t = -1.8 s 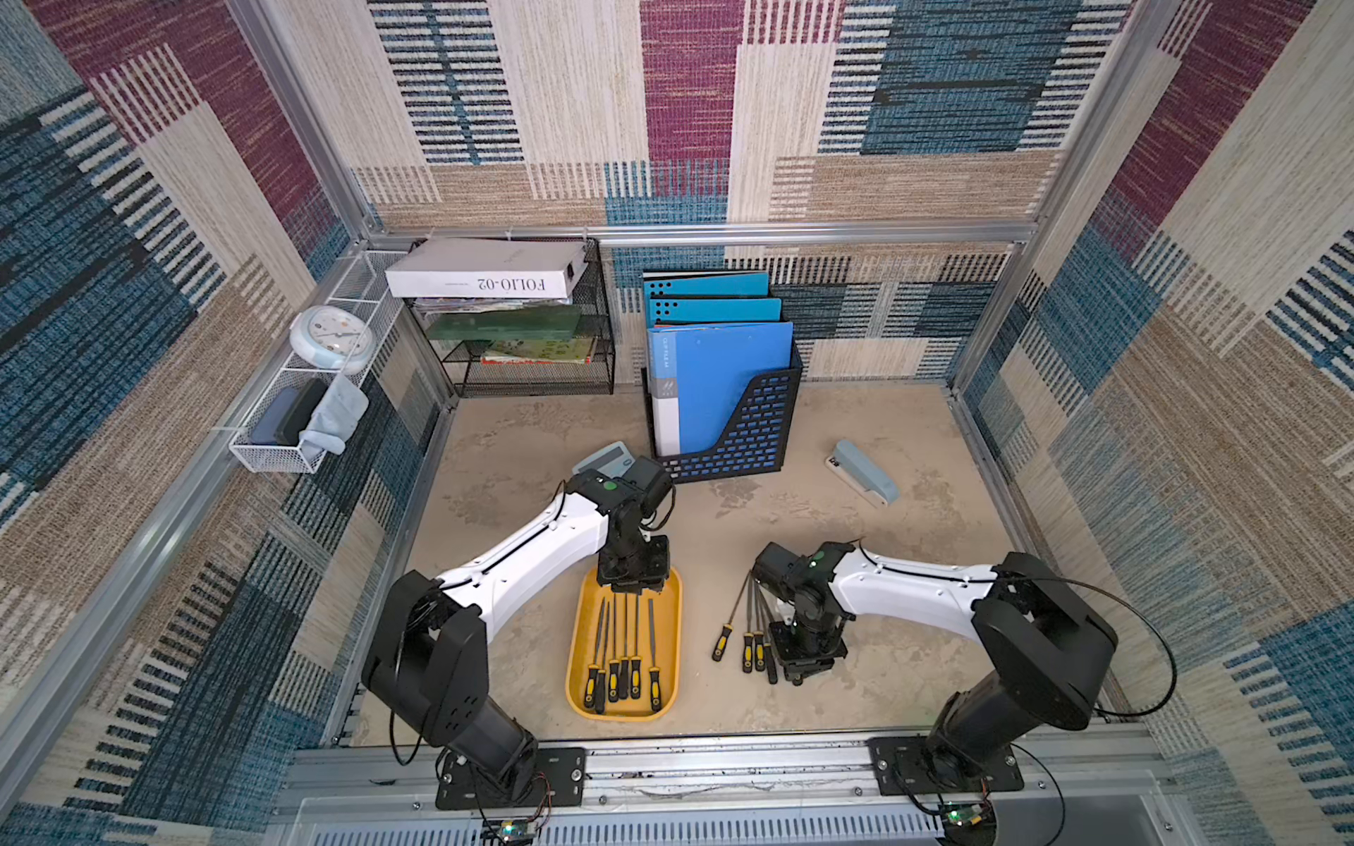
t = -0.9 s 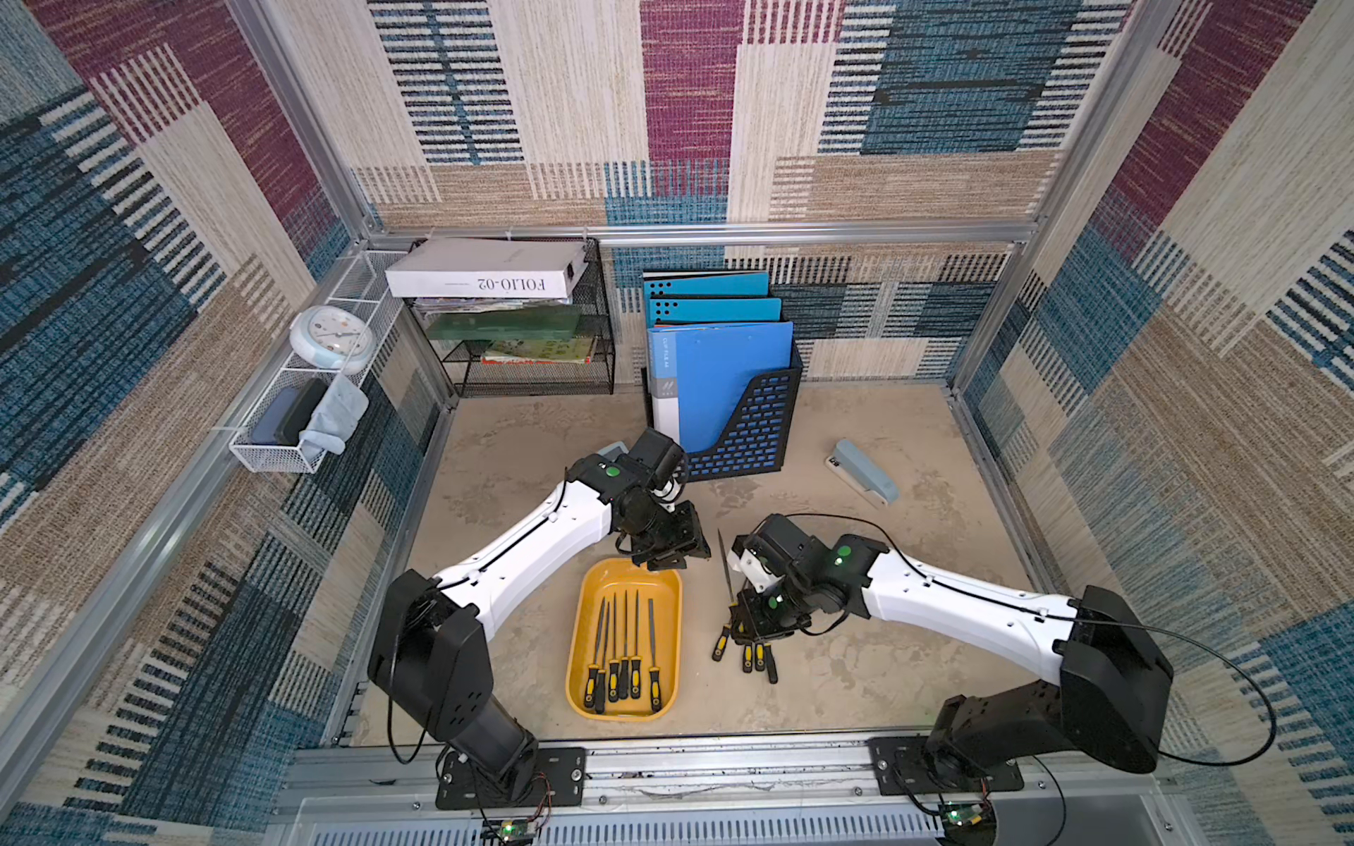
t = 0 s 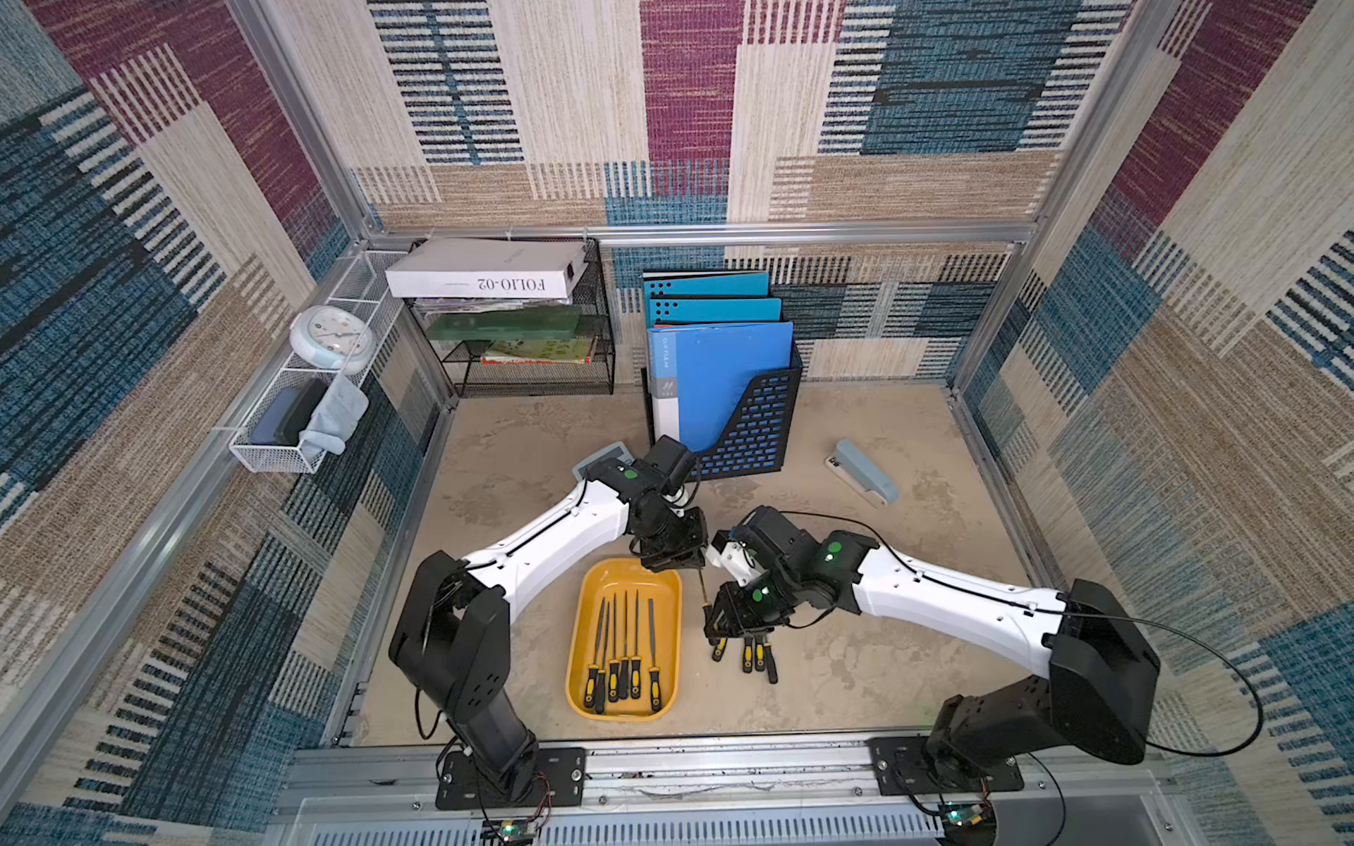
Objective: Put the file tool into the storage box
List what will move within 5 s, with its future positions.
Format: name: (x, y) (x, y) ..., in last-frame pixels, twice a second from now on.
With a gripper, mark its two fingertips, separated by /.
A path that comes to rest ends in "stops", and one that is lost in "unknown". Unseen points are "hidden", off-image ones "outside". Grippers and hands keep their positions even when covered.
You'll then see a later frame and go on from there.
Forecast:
file with black and yellow handle: (704, 596) (658, 628) (630, 649) stops
file with black and yellow handle: (766, 637) (766, 637) (766, 637) (767, 637) (771, 634) (760, 614) (738, 590) (724, 591) (715, 595) (662, 624) (623, 641)
robot's left gripper: (702, 565)/(704, 564) (655, 607)/(657, 607) (642, 620)/(644, 620) (635, 619)/(652, 618) (641, 598)/(657, 596) (659, 582)/(678, 579) (698, 570)/(716, 561) (704, 568)/(722, 558) (711, 566)/(713, 565) (667, 581)/(670, 581) (616, 608)/(619, 608)
robot's right gripper: (705, 631)/(718, 630) (724, 606)/(755, 609) (748, 644)/(777, 647) (758, 669)/(782, 670) (776, 676)/(791, 675) (774, 647)/(782, 645) (739, 642)/(746, 640) (728, 642)/(734, 640) (718, 642)/(725, 641) (707, 618)/(734, 619) (745, 644)/(776, 650)

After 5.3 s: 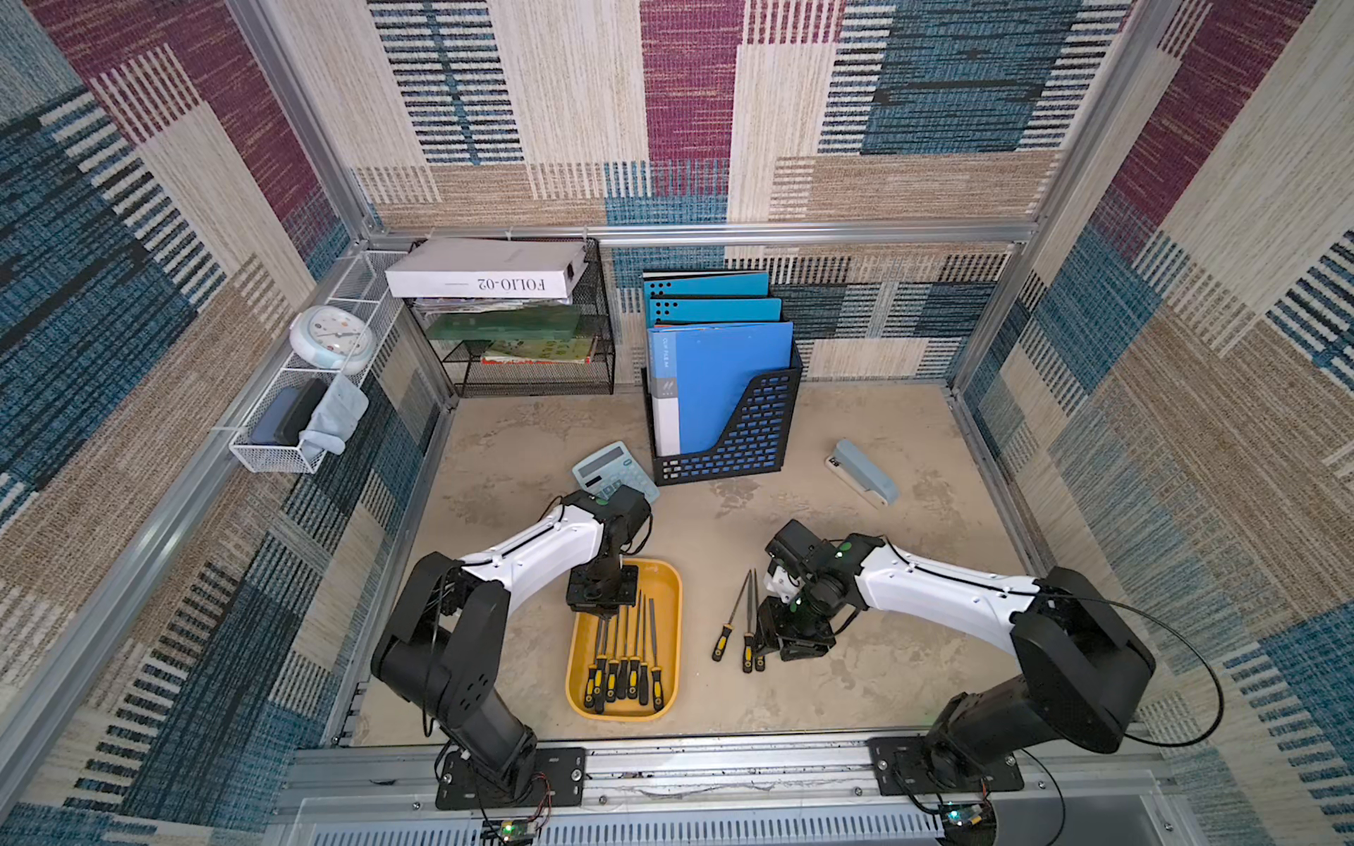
file with black and yellow handle: (757, 630) (757, 630) (764, 628) (746, 614) (728, 600) (711, 595) (694, 600) (668, 609) (605, 632) (587, 645) (589, 649)
robot's left gripper: (607, 616)/(610, 616) (600, 616)/(616, 616) (610, 591)/(627, 590) (623, 571)/(642, 569) (676, 560)/(695, 553) (694, 567)/(712, 560) (697, 568)/(700, 567) (665, 570)/(667, 570) (603, 601)/(605, 601) (591, 610)/(593, 610) (586, 606)/(601, 607)
robot's right gripper: (753, 653)/(782, 657) (751, 651)/(776, 654) (763, 652)/(778, 653) (766, 635)/(773, 635) (733, 625)/(739, 625) (713, 626)/(719, 625) (704, 625)/(710, 625) (681, 609)/(705, 609) (717, 624)/(743, 628) (735, 647)/(759, 651) (738, 656)/(760, 657)

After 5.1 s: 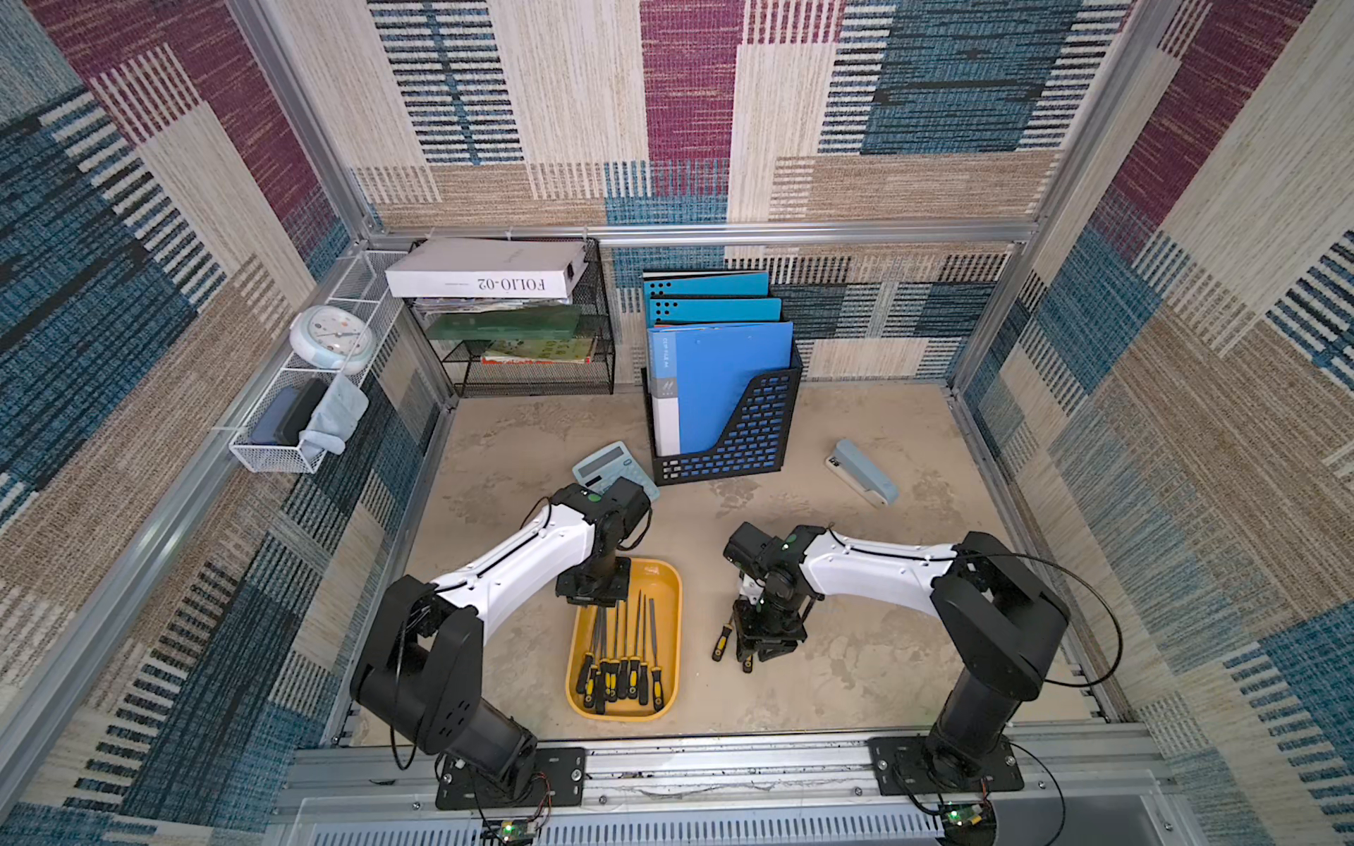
file with black and yellow handle: (749, 628) (744, 614) (726, 592) (707, 589) (685, 601) (647, 626) (621, 648) stops
file with black and yellow handle: (730, 622) (727, 621) (726, 620) (726, 620) (726, 620) (726, 620) (726, 620) (728, 618) (728, 613) (710, 602) (695, 601)
robot's left gripper: (587, 603)/(603, 604) (615, 572)/(633, 570) (674, 569)/(691, 562) (691, 577)/(708, 568) (694, 573)/(696, 572) (641, 607)/(643, 607) (621, 629)/(623, 629) (613, 629)/(629, 629) (633, 583)/(650, 581) (672, 575)/(690, 569) (678, 575)/(695, 567)
robot's right gripper: (739, 658)/(760, 659) (753, 649)/(762, 647) (728, 636)/(736, 635) (709, 630)/(717, 629) (699, 630)/(706, 630) (710, 627)/(739, 628) (730, 649)/(757, 647) (726, 650)/(749, 645) (744, 647)/(752, 644) (712, 640)/(720, 638) (700, 639)/(707, 638)

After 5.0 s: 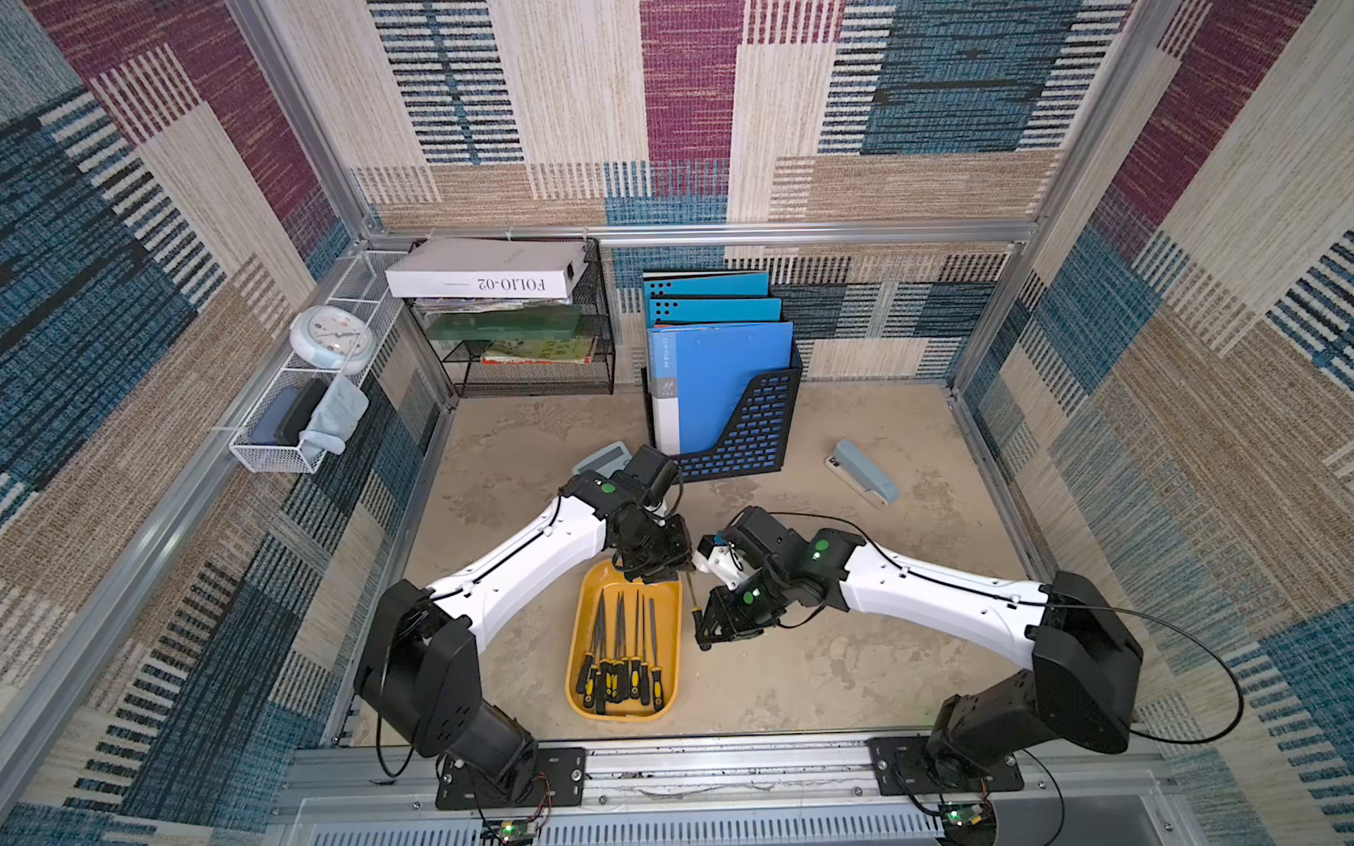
file with black and yellow handle: (694, 601) (668, 608) (598, 642) (597, 656) stops
robot's left gripper: (678, 576)/(694, 568) (669, 574)/(672, 573) (596, 610)/(599, 610) (591, 620)/(594, 620) (586, 614)/(604, 614) (526, 499)/(590, 481) (466, 516)/(523, 496) (479, 535)/(532, 518) (495, 521)/(547, 508) stops
robot's right gripper: (699, 639)/(706, 638) (682, 629)/(709, 626) (696, 619)/(727, 619) (705, 627)/(735, 626) (721, 608)/(754, 608) (810, 506)/(866, 507) (891, 483)/(948, 495) (882, 495)/(937, 500) (891, 496)/(946, 503) (890, 495)/(944, 501) (881, 497)/(935, 498)

